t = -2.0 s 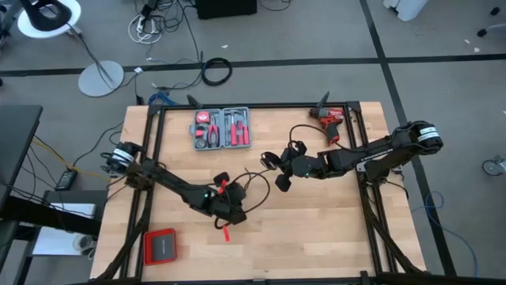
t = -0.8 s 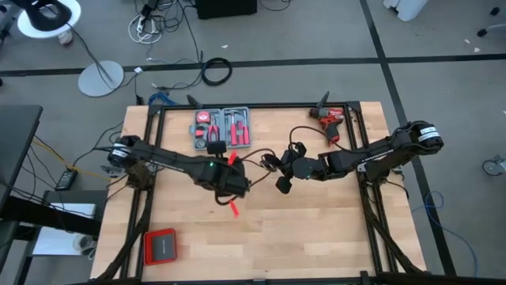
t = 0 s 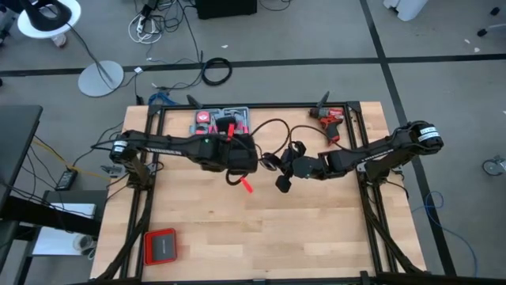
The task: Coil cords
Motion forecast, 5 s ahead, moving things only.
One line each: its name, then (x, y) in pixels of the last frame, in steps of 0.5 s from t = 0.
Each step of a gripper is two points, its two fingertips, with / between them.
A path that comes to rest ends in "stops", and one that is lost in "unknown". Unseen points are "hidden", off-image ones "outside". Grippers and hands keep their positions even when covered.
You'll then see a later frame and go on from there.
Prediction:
coiled black cord: (268, 162) (269, 155) (268, 149) (267, 146) (267, 147) (268, 149) (270, 149) (272, 152) (274, 157) stops
black twist tie: (259, 154) (267, 142) (273, 133) (275, 136) (273, 148) (269, 161) (269, 164) (268, 167) (274, 176) stops
robot's left gripper: (240, 136)/(240, 136) (260, 128)/(260, 128) (267, 143)/(267, 143) (275, 158)/(275, 158) (271, 165)/(271, 165) (271, 168)/(271, 168) (269, 170)/(269, 172) (255, 170)/(256, 175) (248, 180)/(249, 186) (257, 194)/(259, 200) (263, 186)/(265, 192)
robot's right gripper: (273, 163)/(273, 163) (273, 157)/(273, 157) (271, 149)/(271, 149) (269, 149)/(269, 149) (270, 148)/(270, 148) (269, 150)/(269, 150) (271, 151)/(271, 151) (272, 154)/(272, 154) (275, 159)/(275, 159) stops

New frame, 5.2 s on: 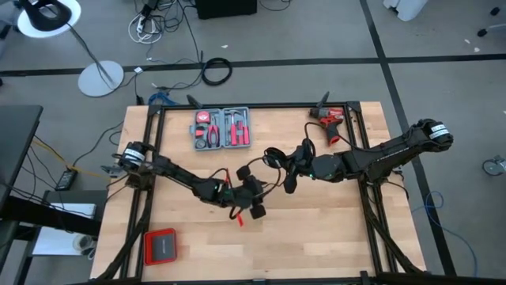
coiled black cord: (274, 158) (273, 157) (273, 157) (273, 159) (273, 161) (274, 168) (272, 172) (268, 167) (266, 162) stops
black twist tie: (276, 177) (276, 177) (276, 176) (268, 173) (262, 170) (257, 167) (257, 164) (260, 156) (266, 151) (269, 150) (272, 152)
robot's left gripper: (267, 184)/(270, 191) (269, 179)/(272, 188) (270, 182)/(270, 183) (254, 175)/(254, 175) (238, 160)/(238, 160) (232, 152)/(232, 152) (244, 140)/(244, 140) (260, 150)/(260, 150) (265, 134)/(265, 134) (273, 139)/(273, 139) (280, 153)/(280, 153)
robot's right gripper: (274, 159)/(274, 159) (273, 158)/(273, 158) (273, 158)/(273, 158) (273, 160)/(273, 160) (273, 162)/(273, 162) (275, 169)/(275, 169) (273, 176)/(273, 176) (270, 164)/(270, 164) (269, 164)/(269, 164) (268, 163)/(268, 163) (269, 170)/(269, 170)

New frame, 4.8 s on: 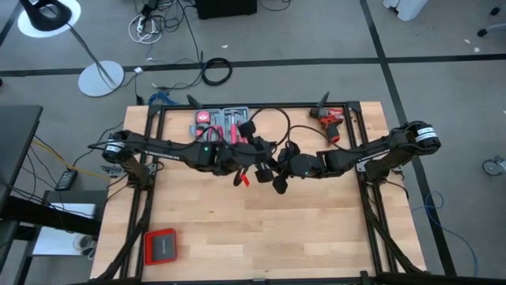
black twist tie: (271, 150) (273, 156) (274, 163) stops
robot's left gripper: (276, 143)/(276, 143) (283, 163)/(283, 163) (280, 164)/(280, 164) (282, 158)/(282, 158) (286, 153)/(286, 153) (286, 155)/(287, 159) (285, 156)/(287, 160) (285, 155)/(287, 161) (280, 152)/(283, 159) (274, 151)/(277, 158) (279, 155)/(281, 162)

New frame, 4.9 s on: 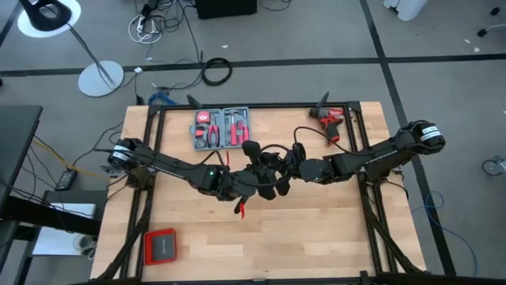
coiled black cord: (269, 162) (270, 160) (271, 158) (272, 161) (275, 168) stops
black twist tie: (274, 162) (268, 161) (262, 157) (260, 160) (268, 172) (281, 181) (280, 181) (278, 182) stops
robot's left gripper: (278, 153)/(280, 161) (280, 162)/(281, 169) (279, 167)/(280, 174) (275, 179)/(277, 187) (258, 191)/(259, 198) (261, 193)/(263, 200) (267, 188)/(271, 196) (273, 185)/(276, 194) (272, 180)/(276, 188) (273, 185)/(273, 185) (272, 182)/(272, 182)
robot's right gripper: (269, 163)/(269, 163) (270, 161)/(270, 161) (271, 158)/(271, 158) (272, 158)/(272, 158) (278, 169)/(278, 169) stops

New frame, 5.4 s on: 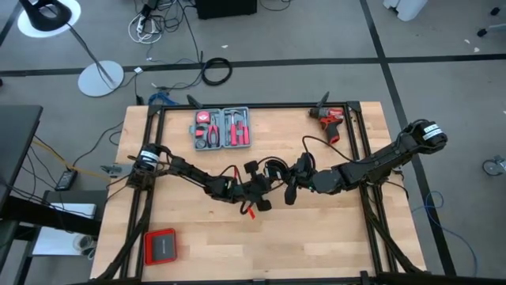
coiled black cord: (274, 170) (276, 173) (278, 176) (278, 181) (278, 183) (276, 182) (271, 176) (265, 166) stops
black twist tie: (276, 184) (273, 181) (269, 179) (267, 176) (266, 173) (268, 169) (269, 166) (269, 163) (272, 170) (273, 174) (272, 177)
robot's left gripper: (273, 180)/(274, 180) (273, 174)/(273, 175) (260, 177)/(260, 177) (259, 170)/(259, 171) (254, 160)/(255, 161) (264, 157)/(264, 158) (271, 156)/(271, 157) (273, 162)/(273, 163) (275, 170)/(275, 171) (276, 177)/(276, 178) (274, 179)/(274, 180)
robot's right gripper: (274, 171)/(274, 171) (274, 173)/(274, 173) (279, 177)/(279, 177) (280, 181)/(280, 181) (283, 184)/(283, 184) (280, 183)/(280, 183) (274, 180)/(274, 180) (267, 166)/(267, 166) stops

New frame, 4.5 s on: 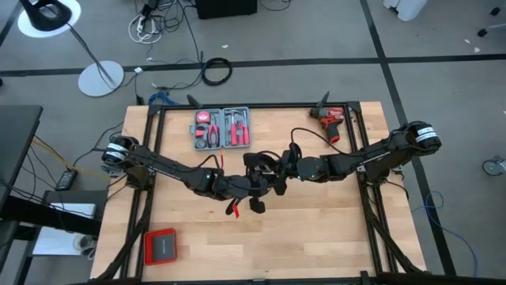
coiled black cord: (266, 165) (266, 165) (264, 163) (265, 164) (266, 172) (266, 171) (264, 166) (263, 160) (261, 157) stops
black twist tie: (273, 174) (272, 177) (270, 184) (265, 188) (267, 188) (268, 185) (268, 181) (267, 177) (266, 174) stops
robot's left gripper: (276, 177)/(276, 178) (274, 179)/(274, 180) (263, 181)/(263, 182) (245, 187)/(246, 188) (236, 186)/(237, 194) (252, 187)/(253, 196) (256, 202)/(257, 211) (243, 159)/(245, 167) (248, 148)/(249, 156) (254, 150)/(255, 158) (248, 147)/(249, 155)
robot's right gripper: (265, 163)/(265, 163) (265, 163)/(265, 163) (265, 163)/(265, 163) (266, 164)/(266, 164) (268, 170)/(268, 170) (273, 177)/(273, 177) (279, 183)/(279, 183) (267, 167)/(267, 167) (262, 156)/(262, 156) (261, 153)/(261, 153) (261, 152)/(261, 152)

